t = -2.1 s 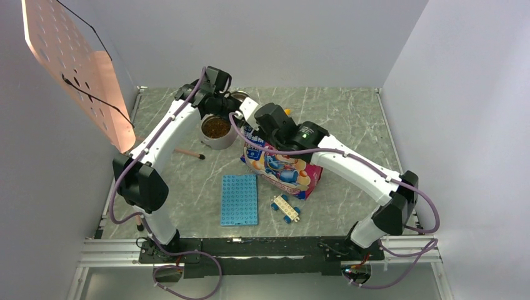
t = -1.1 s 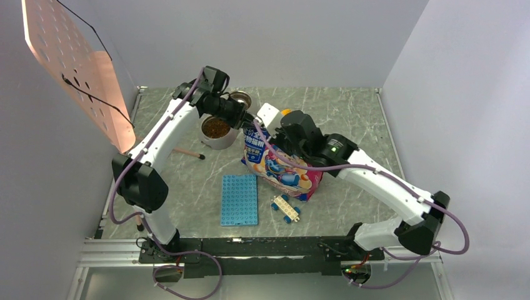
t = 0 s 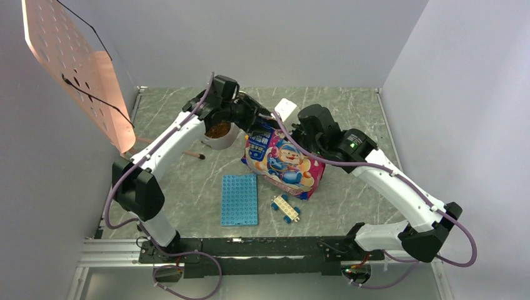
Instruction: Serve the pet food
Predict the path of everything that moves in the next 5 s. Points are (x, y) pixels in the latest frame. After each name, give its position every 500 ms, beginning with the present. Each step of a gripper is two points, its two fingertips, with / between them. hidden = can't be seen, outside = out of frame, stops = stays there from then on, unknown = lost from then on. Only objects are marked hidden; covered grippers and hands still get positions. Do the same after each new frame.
robot's left gripper: (271, 131)/(277, 118) (273, 126)/(273, 126) (274, 129)/(280, 112) (280, 131)/(286, 118) (276, 137)/(282, 122) (278, 134)/(278, 134) (278, 133)/(278, 133) (274, 133)/(274, 133) (266, 137)/(271, 123) (267, 126)/(267, 126) (262, 129)/(264, 120)
robot's right gripper: (296, 138)/(296, 138) (292, 143)/(300, 134) (295, 143)/(306, 131) (295, 145)/(306, 134) (293, 148)/(303, 137) (297, 141)/(304, 135) (284, 148)/(293, 135) (279, 135)/(279, 135) (280, 137)/(280, 137) (283, 140)/(288, 134) (294, 140)/(294, 140)

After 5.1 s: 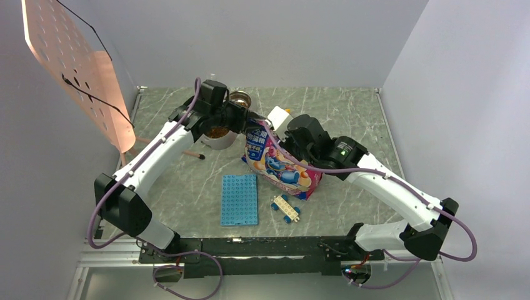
robot's left gripper: (262, 125)/(264, 119) (263, 121)/(263, 121) (260, 120)/(260, 120) (259, 120)/(259, 120) (259, 120)/(259, 120) (259, 120)/(259, 120) (258, 128)/(262, 113) (268, 140)/(273, 125) (283, 140)/(286, 131) (283, 137)/(288, 126) (287, 130)/(287, 130)
robot's right gripper: (293, 141)/(293, 141) (302, 143)/(306, 139) (302, 143)/(302, 143) (278, 135)/(286, 126) (277, 133)/(278, 131) (278, 135)/(282, 130) (289, 137)/(311, 118) (300, 148)/(326, 132) (299, 149)/(323, 133) stops

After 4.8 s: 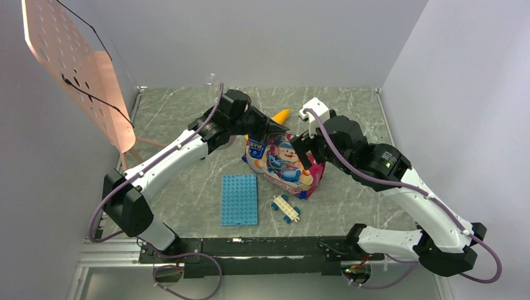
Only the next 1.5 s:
robot's left gripper: (287, 129)/(287, 129) (286, 131)/(286, 131) (284, 137)/(288, 126) (269, 127)/(277, 109)
robot's right gripper: (298, 150)/(321, 133) (297, 151)/(320, 134) (302, 151)/(325, 134) (326, 124)/(359, 115)

